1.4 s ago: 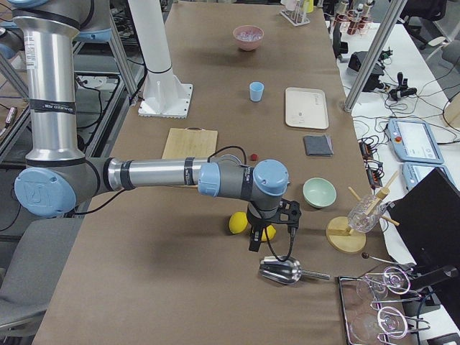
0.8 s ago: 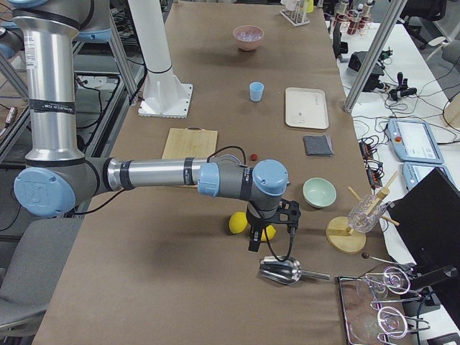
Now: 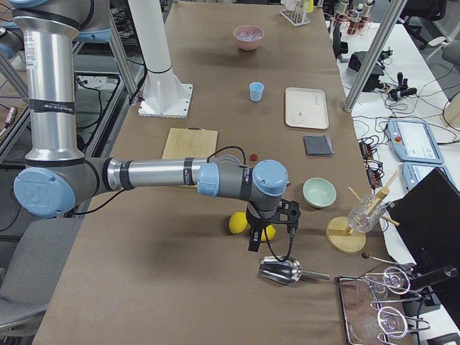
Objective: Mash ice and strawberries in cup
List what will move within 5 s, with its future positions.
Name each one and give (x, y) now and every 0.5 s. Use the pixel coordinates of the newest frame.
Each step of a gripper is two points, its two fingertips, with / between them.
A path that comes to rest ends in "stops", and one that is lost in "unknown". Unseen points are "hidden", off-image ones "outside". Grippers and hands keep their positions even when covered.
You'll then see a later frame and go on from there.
robot's left gripper: outside outside outside outside outside outside outside outside outside (259, 3)/(260, 9) (252, 18)/(254, 25)
robot's right gripper: (256, 221)/(253, 247) (256, 221)/(252, 247) (256, 221)/(253, 246) (259, 220)/(256, 245) (262, 216)/(259, 242) (261, 214)/(258, 240) (262, 214)/(259, 239) (261, 213)/(258, 238) (259, 208)/(256, 233) (259, 209)/(257, 235) (254, 218)/(253, 244)

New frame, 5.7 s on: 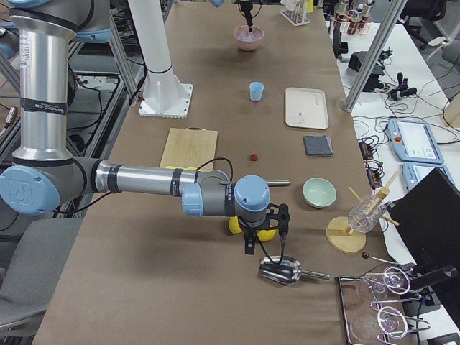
clear ice cube: (249, 39) (249, 39) (249, 39) (249, 39) (249, 39) (249, 39) (249, 39) (251, 38) (257, 38) (263, 37) (263, 49)
robot's left gripper: (249, 29)/(250, 35) (248, 33)/(249, 39) (248, 36)/(249, 41) (248, 37)/(249, 42) (248, 39)/(249, 43) (248, 39)/(249, 43) (248, 39)/(248, 43) (248, 40)/(248, 42) (250, 35)/(250, 36) (261, 33)/(262, 34) (264, 55)/(265, 56)

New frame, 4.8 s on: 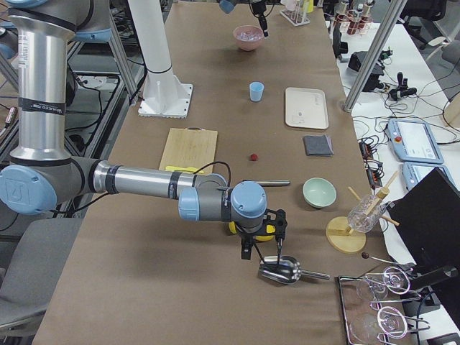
clear ice cube: (267, 37) (259, 66) (255, 79) hidden hidden hidden hidden hidden hidden hidden hidden
robot's left gripper: (266, 43)/(267, 43) (258, 70)/(258, 71) (253, 81)/(254, 82) (254, 84)/(255, 85) (253, 82)/(256, 86) (255, 66)/(258, 72) (261, 40)/(261, 49) (266, 24)/(264, 32) (261, 23)/(259, 30) (256, 24)/(253, 31) (253, 26)/(247, 33)

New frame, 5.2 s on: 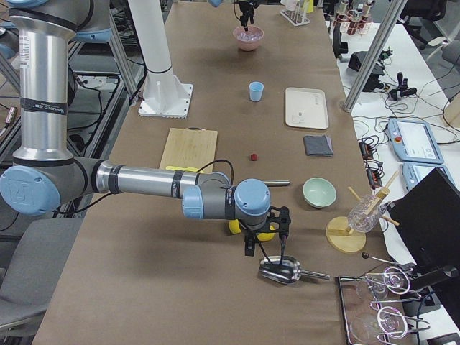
robot's left gripper: (251, 26)/(245, 33) (248, 30)/(242, 36) (247, 31)/(242, 36) (247, 32)/(242, 36) (247, 33)/(243, 37) (247, 33)/(243, 38) (246, 34)/(242, 38) (245, 34)/(241, 38) stops

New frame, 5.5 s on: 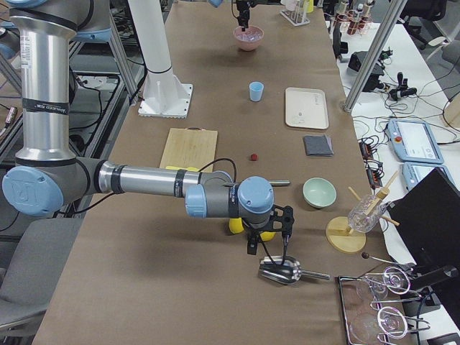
robot's left gripper: (246, 32)/(244, 34) (251, 27)/(247, 32) (260, 27)/(257, 32) (265, 29)/(262, 35) (265, 30)/(262, 37) (264, 30)/(261, 37) (260, 33)/(257, 40) stops

